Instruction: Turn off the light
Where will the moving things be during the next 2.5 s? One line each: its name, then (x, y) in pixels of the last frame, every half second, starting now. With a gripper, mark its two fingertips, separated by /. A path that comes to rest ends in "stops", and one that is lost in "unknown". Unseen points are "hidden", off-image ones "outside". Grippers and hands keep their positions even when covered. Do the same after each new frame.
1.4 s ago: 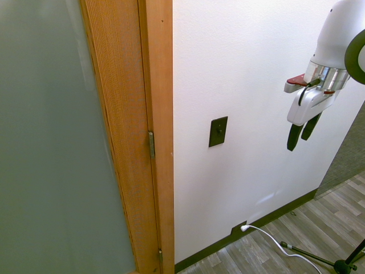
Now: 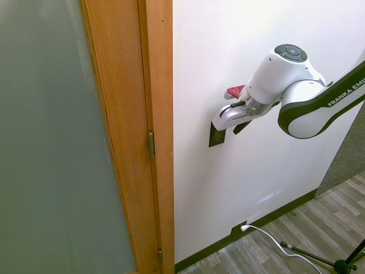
robot gripper: (218, 142)/(235, 134) (218, 139)/(230, 133) (218, 136)/(225, 133) (218, 135)/(221, 134) (218, 138)/(221, 136) (217, 144)/(220, 142)

